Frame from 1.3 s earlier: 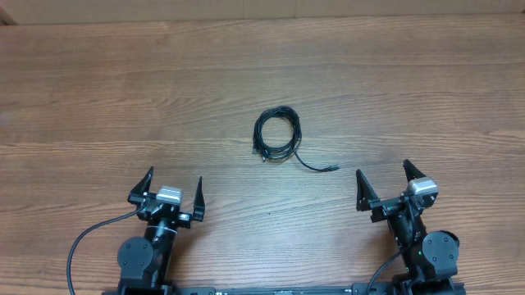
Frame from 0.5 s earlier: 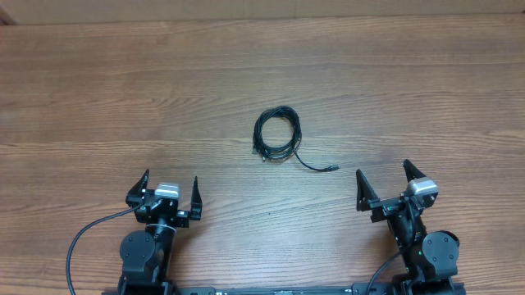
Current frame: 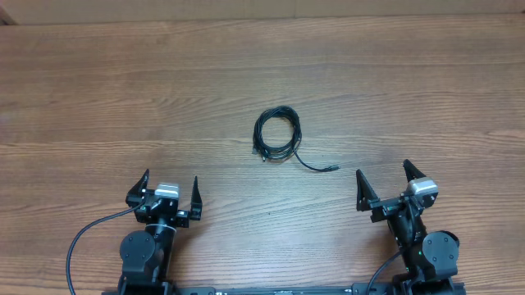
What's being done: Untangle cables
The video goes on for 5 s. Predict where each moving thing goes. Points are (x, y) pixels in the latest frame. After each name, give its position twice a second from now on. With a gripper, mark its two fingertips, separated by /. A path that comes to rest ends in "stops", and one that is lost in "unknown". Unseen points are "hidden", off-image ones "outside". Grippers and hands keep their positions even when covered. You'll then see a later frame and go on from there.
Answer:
robot's left gripper: (150, 172)/(194, 178) (150, 172)/(194, 178) (150, 172)/(194, 178) (150, 172)/(194, 178) (150, 174)/(194, 178) (140, 164)/(187, 167) (146, 130)/(193, 133) (200, 93)/(232, 93) (249, 128)/(271, 121) (255, 144)/(271, 137) (264, 144)/(264, 144)
robot's right gripper: (361, 171)/(403, 162) (361, 171)/(403, 162) (361, 171)/(403, 162) (361, 171)/(403, 162) (359, 172)/(401, 162) (355, 176)/(394, 162) (351, 155)/(389, 145) (344, 118)/(383, 116) (353, 113)/(392, 122) (349, 118)/(388, 129) (348, 116)/(386, 127)

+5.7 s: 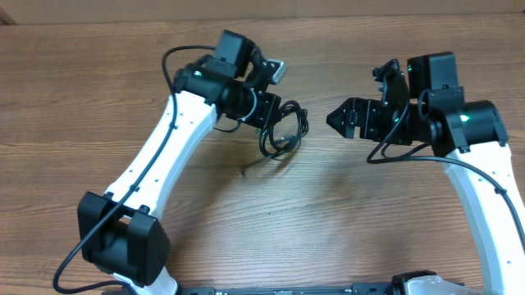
black cable bundle: (281, 131) (273, 137) (285, 132) (316, 126) (320, 127) (317, 127) (308, 130) (303, 133) (283, 130) (259, 126) (247, 118)
robot's left gripper: (279, 117)/(279, 117) (271, 115)/(272, 115) (277, 114)/(277, 114) (253, 109)/(254, 109) (283, 115)/(295, 111) (294, 107)/(309, 104) (281, 125)/(291, 123) (272, 125)/(278, 124) (278, 132)/(278, 132) (269, 105)/(269, 105) (262, 108)/(262, 108)
robot's right gripper: (330, 121)/(361, 126) (290, 132)/(317, 130) (290, 129)/(310, 131) (326, 135)/(326, 135) (338, 136)/(338, 136) (332, 138)/(332, 139) (329, 141)/(329, 141) (324, 141)/(325, 141) (310, 135)/(310, 135) (326, 115)/(343, 122) (313, 113)/(330, 122)

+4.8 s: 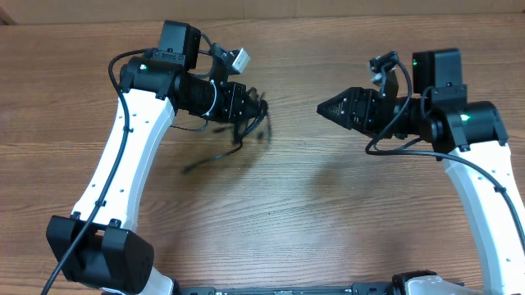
black cable bundle: (244, 123) (250, 111) (255, 102) (259, 99) (273, 107) (308, 133) (329, 151) (328, 152) (328, 153) (327, 156) (318, 152)
robot's left gripper: (259, 111)/(259, 111) (257, 97)/(257, 97) (258, 88)/(258, 88) (259, 85)/(259, 85) (246, 76)/(246, 76) (213, 77)/(213, 77) (229, 106)/(230, 105) (217, 106)/(225, 102) (217, 107)/(226, 103) (217, 107)/(227, 103) (229, 108)/(238, 104)
robot's right gripper: (320, 111)/(338, 118) (304, 117)/(324, 127) (284, 116)/(302, 122) (271, 105)/(285, 113) (303, 127)/(315, 134) (366, 145)/(380, 151) (346, 133)/(363, 139) (327, 145)/(346, 150) (310, 148)/(328, 151) (312, 150)/(321, 151) (311, 158)/(311, 158)

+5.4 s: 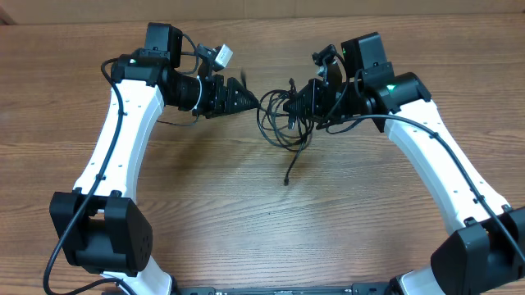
black cable bundle: (285, 121) (300, 134) (287, 136) (286, 127) (286, 120) (275, 112) (258, 104) (260, 106) (256, 108) (260, 109) (209, 127)
robot's left gripper: (243, 107)/(257, 103) (249, 112)/(264, 107) (251, 123)/(274, 120) (258, 127)/(280, 123) (272, 117)/(272, 117) (240, 100)/(240, 100) (244, 86)/(244, 86) (245, 93)/(245, 92) (249, 95)/(250, 95) (233, 91)/(233, 91) (180, 106)/(180, 106)
robot's right gripper: (288, 109)/(288, 109) (291, 111)/(291, 111) (282, 112)/(282, 112) (287, 103)/(287, 103) (299, 100)/(299, 100) (365, 120)/(365, 121) (333, 125)/(351, 132) (293, 104)/(312, 113) (259, 97)/(275, 107) (295, 119)/(295, 119) (355, 117)/(355, 117)

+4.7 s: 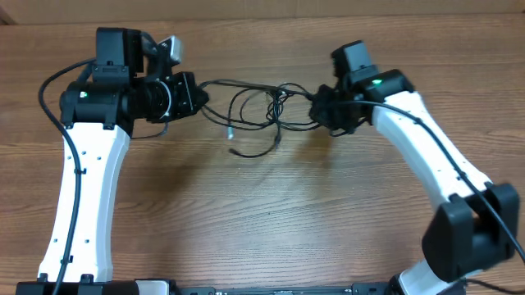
black cable bundle: (262, 110) (174, 139) (243, 116) (250, 133) (268, 138) (269, 137) (272, 138) (280, 144) (290, 149) (295, 151) (295, 150)
robot's left gripper: (202, 98)/(202, 98) (166, 107)/(166, 107) (211, 103)/(211, 103) (245, 108)/(245, 108) (250, 110)/(250, 110) (257, 113)/(257, 113) (212, 114)/(236, 114) (241, 112)/(259, 110) (282, 113)/(298, 114) (281, 113)/(296, 115) (293, 119)/(304, 125)
robot's right gripper: (318, 118)/(318, 118) (388, 125)/(388, 125) (335, 107)/(357, 116) (310, 108)/(332, 114) (318, 99)/(337, 101) (288, 133)/(290, 132) (314, 124)/(314, 124) (301, 127)/(301, 127) (300, 128)/(300, 128) (297, 129)/(297, 129) (309, 123)/(309, 123)

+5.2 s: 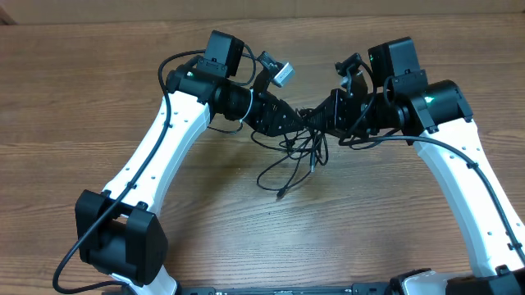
black cable bundle: (295, 149) (296, 141) (298, 136) (296, 144) (290, 145) (283, 149) (254, 129) (256, 135) (256, 141) (256, 138) (255, 136)
robot's left gripper: (293, 118)/(304, 125) (291, 107)/(303, 109) (298, 104)/(306, 103) (299, 125)/(309, 125) (299, 135)/(299, 135) (277, 124)/(277, 124) (249, 111)/(250, 111) (250, 115)/(250, 115) (253, 121)/(253, 121) stops
robot's right gripper: (306, 124)/(306, 124) (302, 127)/(302, 127) (301, 130)/(301, 130) (299, 125)/(299, 125) (309, 129)/(309, 129) (345, 127)/(348, 128) (328, 127)/(339, 131) (303, 111)/(328, 112) (295, 120)/(312, 120) (304, 116)/(315, 119) (295, 117)/(308, 121)

